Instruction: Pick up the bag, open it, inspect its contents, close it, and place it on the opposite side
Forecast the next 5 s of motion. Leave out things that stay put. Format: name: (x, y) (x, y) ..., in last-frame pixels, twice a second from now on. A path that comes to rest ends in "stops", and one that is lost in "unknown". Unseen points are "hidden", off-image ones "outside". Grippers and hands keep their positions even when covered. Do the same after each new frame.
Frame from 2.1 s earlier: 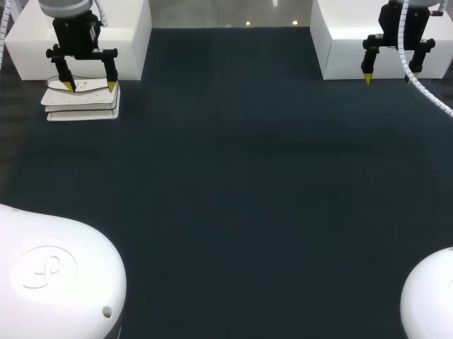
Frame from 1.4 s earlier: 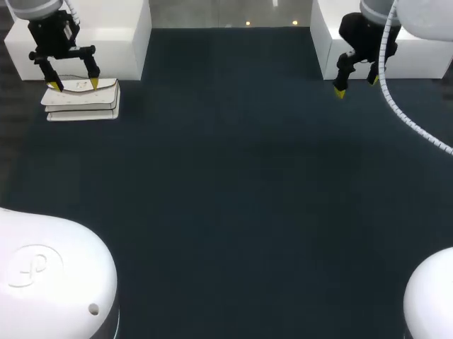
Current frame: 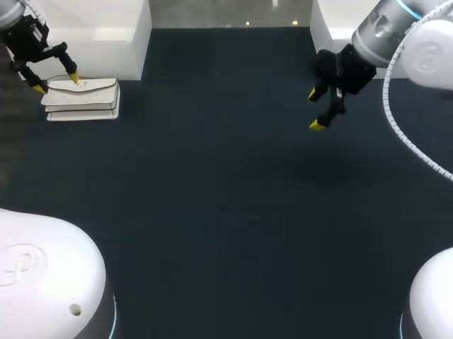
white handbag: (81, 99) (81, 99) (81, 99) (81, 99) (81, 99) (81, 99) (81, 99) (91, 100) (108, 106) (110, 107) (132, 112)
robot's left gripper: (59, 83) (44, 80) (39, 80) (36, 82) (36, 90) (41, 91) (44, 92) (52, 95) (69, 98) (71, 99) (89, 106)
robot's right gripper: (315, 110) (293, 117) (286, 120) stops

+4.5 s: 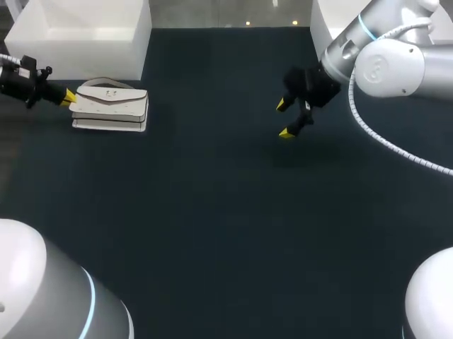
white handbag: (110, 107) (132, 112) (157, 119) (168, 124) (170, 125) (170, 125) (171, 126) (173, 127) (177, 131) (184, 133) (194, 134)
robot's left gripper: (71, 99) (89, 106) (120, 111) (130, 123) (123, 120) (128, 120) (131, 122) (137, 123) (142, 125) (146, 127) (164, 132)

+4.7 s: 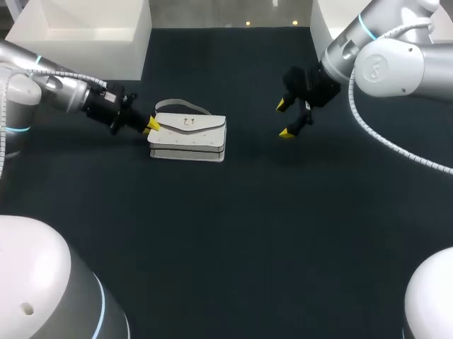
white handbag: (188, 135) (199, 133) (210, 137) (219, 134) (226, 132) stops
robot's left gripper: (153, 127) (165, 132) (175, 134) (186, 128) (193, 124) (196, 125) (191, 122) (174, 109) (167, 99) (166, 94) (169, 86)
robot's right gripper: (283, 120) (283, 120) (283, 120) (283, 120) (283, 120) (283, 120) (284, 116) (279, 101) (272, 104) (270, 107) (260, 101)

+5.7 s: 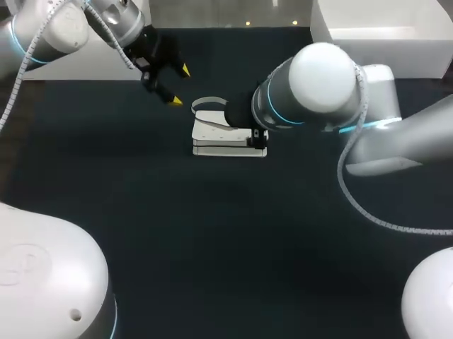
robot's left gripper: (181, 86) (183, 88) (200, 91) (203, 95) (204, 96) (204, 97) (205, 99) (208, 111) (209, 114) (210, 118) (211, 110)
robot's right gripper: (250, 119) (253, 123) (253, 129) (252, 134) (254, 133) (252, 134) stops

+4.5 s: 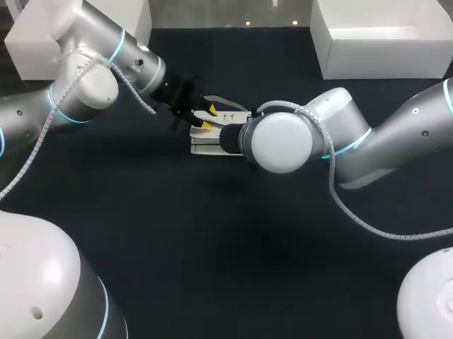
robot's left gripper: (210, 118) (211, 110) (213, 98) (214, 92) (209, 108) (212, 116) (216, 117) (218, 115) (216, 100) (216, 94) (215, 103)

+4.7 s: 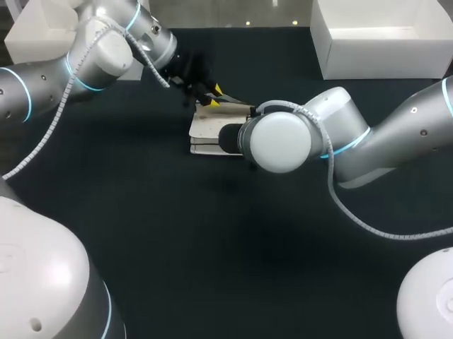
white handbag: (227, 127) (227, 127) (227, 127) (227, 125) (227, 123) (227, 114) (224, 109) (222, 104) stops
robot's left gripper: (216, 97) (217, 103) (221, 103) (222, 103) (221, 100) (221, 87) (218, 75) (214, 72) (215, 66) (212, 66) (210, 68)
robot's right gripper: (249, 136) (249, 136) (249, 136) (249, 136) (248, 135) (246, 123) (248, 110) (245, 96) (242, 87) (240, 81) (241, 85)

